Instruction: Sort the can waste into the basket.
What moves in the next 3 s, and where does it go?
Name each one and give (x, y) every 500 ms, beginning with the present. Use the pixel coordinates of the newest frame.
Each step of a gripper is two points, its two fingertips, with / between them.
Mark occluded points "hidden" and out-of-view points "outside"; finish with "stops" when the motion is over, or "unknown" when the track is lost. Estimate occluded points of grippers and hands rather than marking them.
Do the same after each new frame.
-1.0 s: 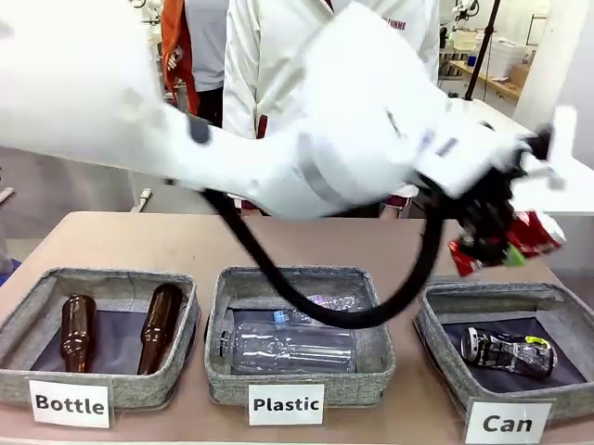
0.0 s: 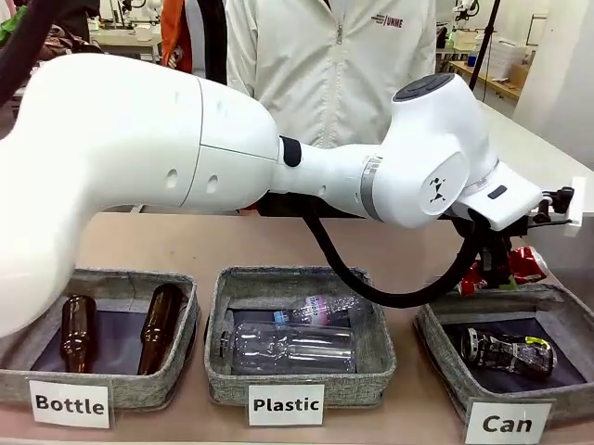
crushed red can: (501, 272) (493, 299) (485, 326) (484, 332) stops
crushed black and silver can: (509, 351) (518, 358) (528, 365) stops
robot's left gripper: (508, 296)/(512, 264) (515, 309)/(520, 274) (510, 298)/(514, 258) (425, 253)/(413, 234) (221, 184)/(216, 193) (80, 204)/(91, 220) (107, 200)/(115, 216)
robot's right gripper: outside outside outside outside (453, 224)/(456, 194) (438, 222)/(443, 183) (431, 218)/(436, 180)

